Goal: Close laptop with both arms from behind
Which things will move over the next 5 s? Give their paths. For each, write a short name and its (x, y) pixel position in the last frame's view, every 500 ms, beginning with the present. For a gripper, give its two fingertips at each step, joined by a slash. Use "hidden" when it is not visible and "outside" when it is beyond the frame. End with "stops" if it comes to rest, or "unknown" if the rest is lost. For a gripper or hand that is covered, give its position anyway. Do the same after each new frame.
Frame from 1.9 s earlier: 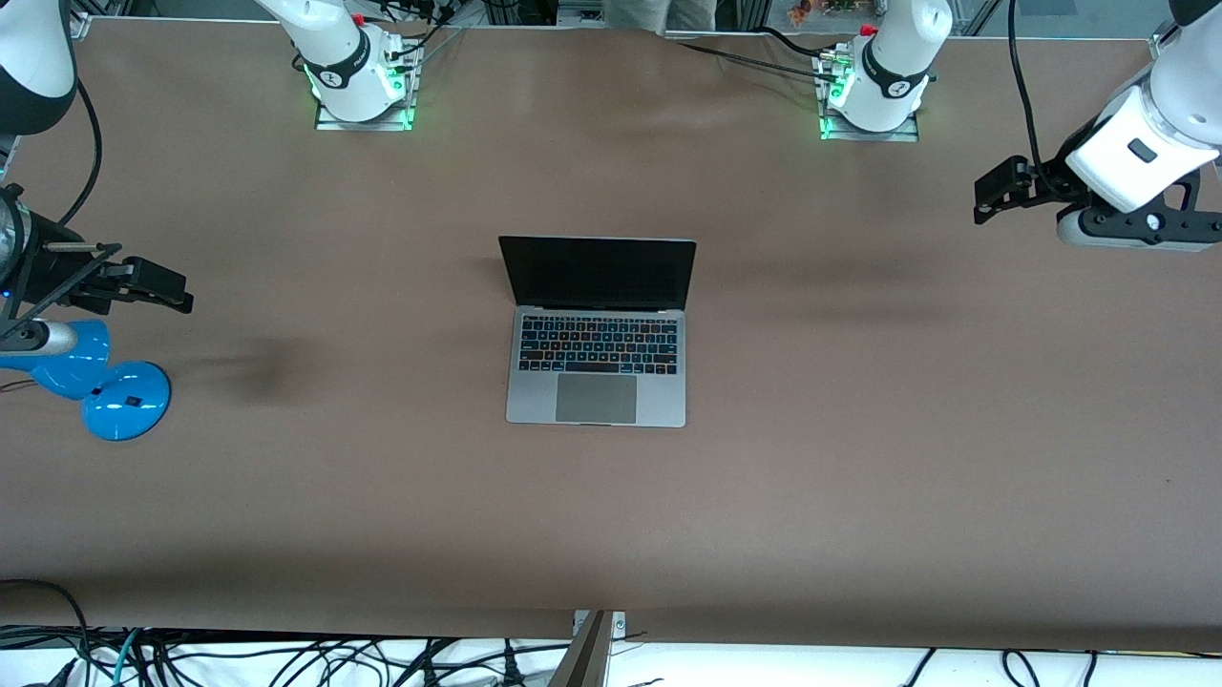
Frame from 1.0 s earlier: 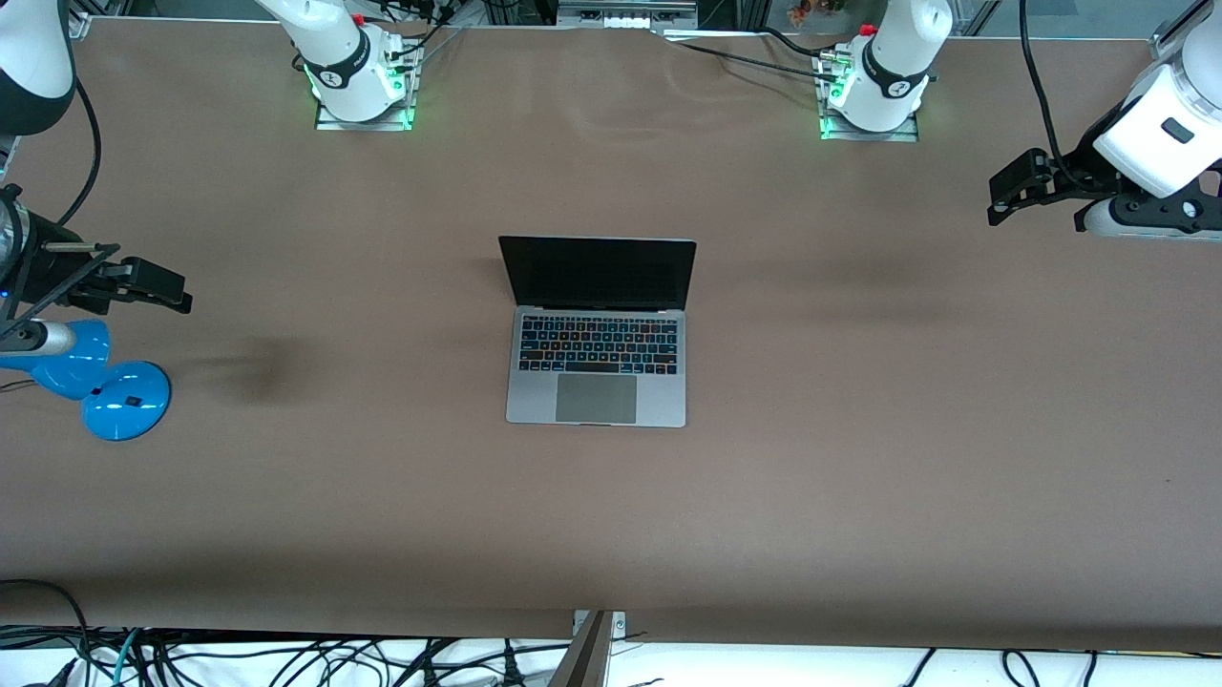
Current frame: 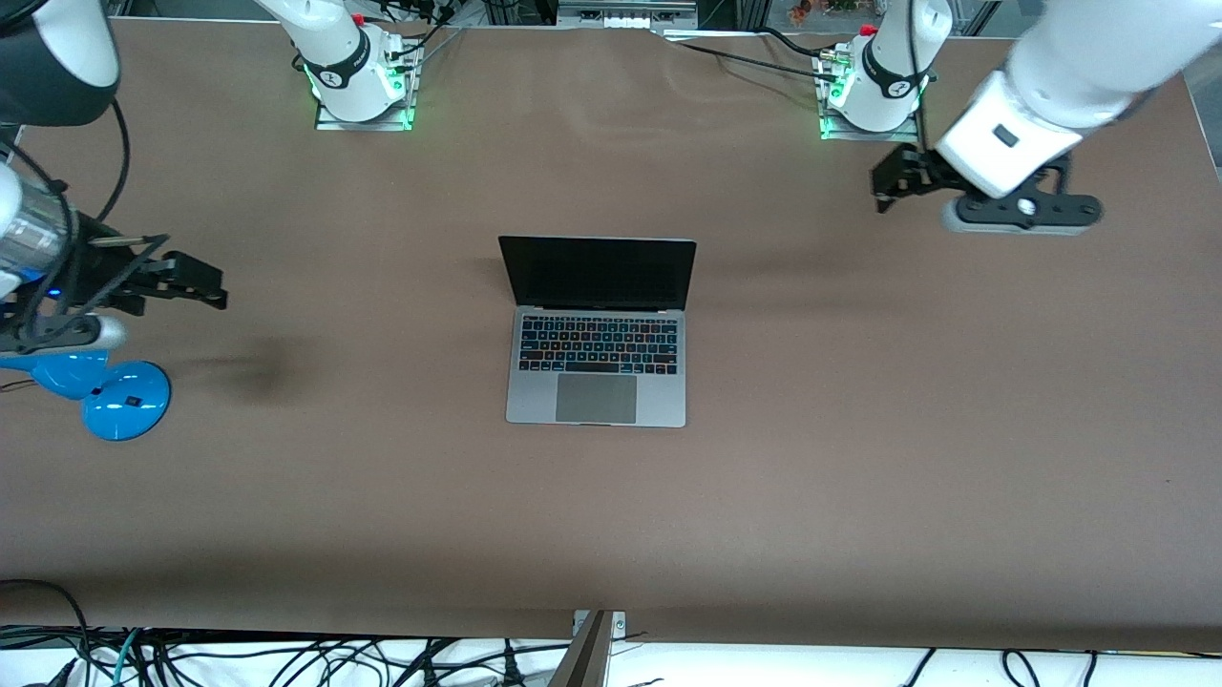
robot's left gripper: (884, 204)/(961, 205) (795, 186)/(869, 185) (714, 169)/(782, 166) (675, 173)/(734, 169) (672, 167)/(689, 165) (681, 188)/(682, 188) (686, 227)/(687, 227) (685, 240)/(685, 240) (677, 248)/(678, 248) (675, 256)/(676, 256) (676, 274)/(676, 274)
robot's right gripper: (145, 309)/(221, 303) (220, 302)/(295, 289) (339, 267)/(411, 260) (437, 245)/(493, 244) (505, 236)/(521, 236) (536, 228)/(539, 228) (550, 225)/(551, 225) (565, 227)/(566, 227) (575, 239)/(575, 239) (574, 254)/(575, 254) (571, 273)/(572, 273)

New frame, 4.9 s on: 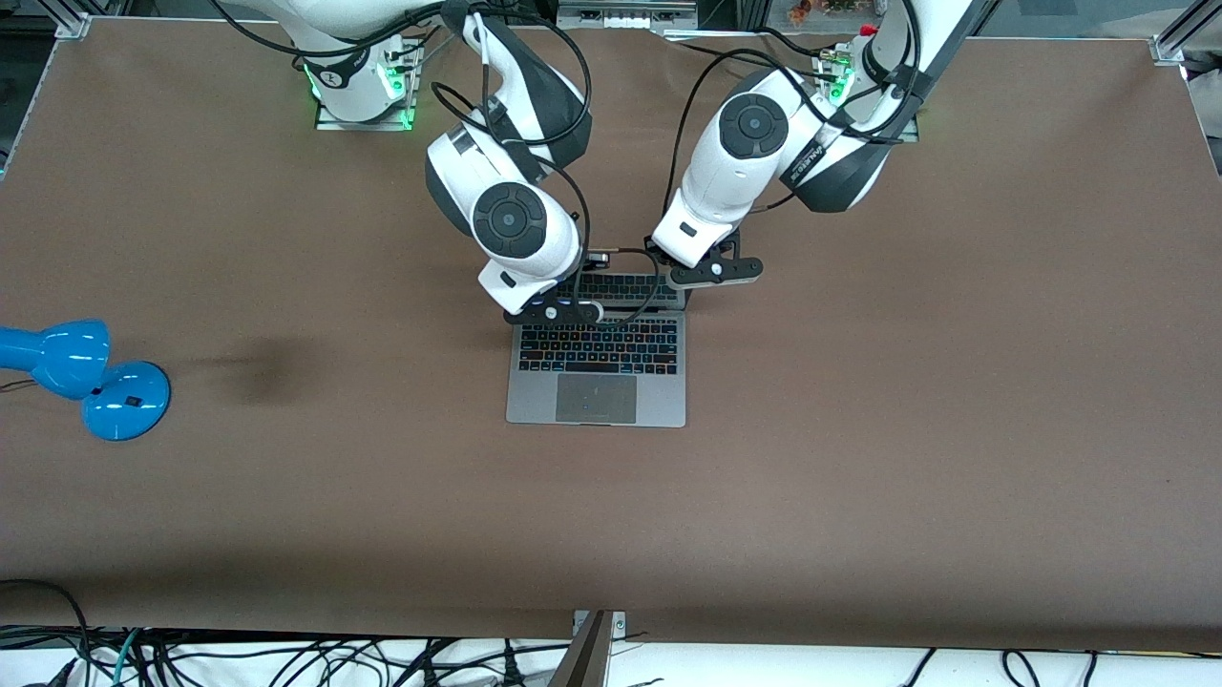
robot's left gripper: (674, 265)/(675, 265) (676, 299)/(677, 299) (680, 317)/(680, 317) (680, 333)/(681, 333) (682, 351)/(682, 351) (679, 358)/(680, 358) (677, 366)/(678, 366) (680, 375)/(681, 375) (681, 379)/(682, 379) stops
robot's right gripper: (572, 268)/(573, 268) (569, 290)/(570, 290) (561, 316)/(561, 316) (559, 326)/(560, 326) (557, 342)/(558, 342) (556, 356)/(557, 356) (554, 368)/(555, 368) (555, 376)/(555, 376) (554, 386)/(555, 386) stops

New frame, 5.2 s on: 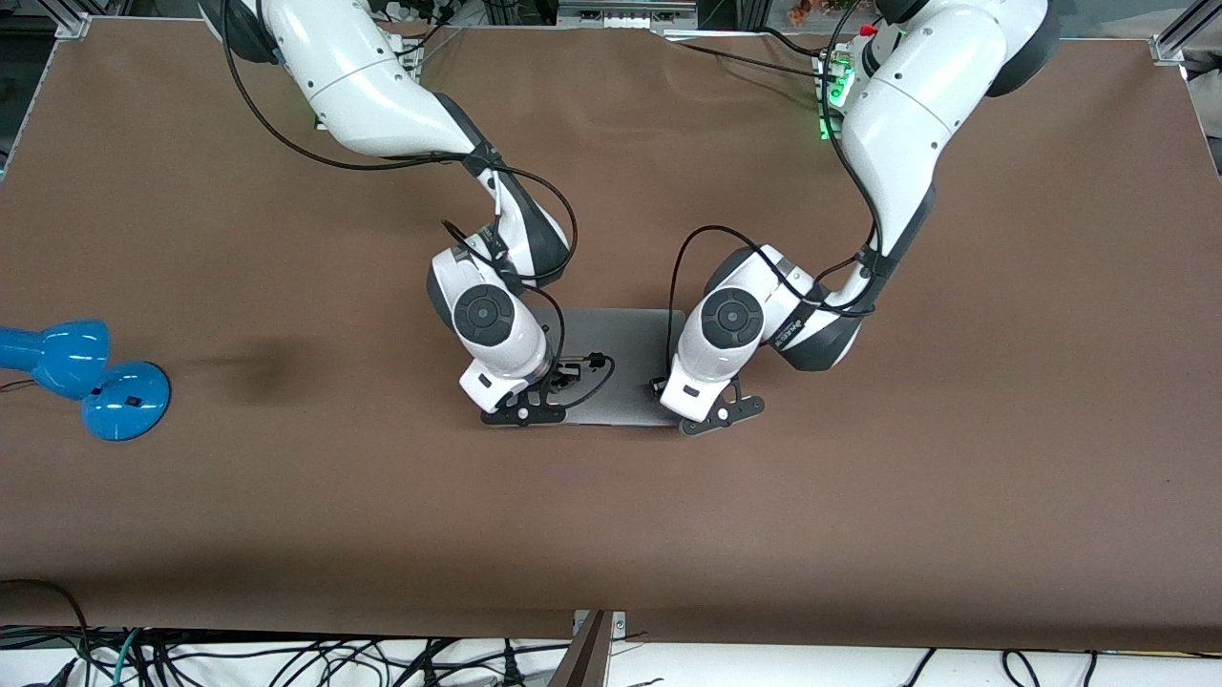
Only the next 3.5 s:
robot's left gripper: (672, 393)/(700, 384) (693, 391)/(744, 377) (738, 381)/(793, 370) (807, 348)/(868, 339) (907, 287)/(975, 280) (935, 225)/(1005, 219) (949, 226)/(1024, 220) (935, 263)/(1010, 259)
robot's right gripper: (544, 389)/(553, 389) (496, 373)/(547, 373) (417, 323)/(481, 327) (309, 301)/(378, 307) (202, 306)/(277, 310) (113, 310)/(194, 313) (75, 298)/(158, 297) (96, 275)/(175, 272)

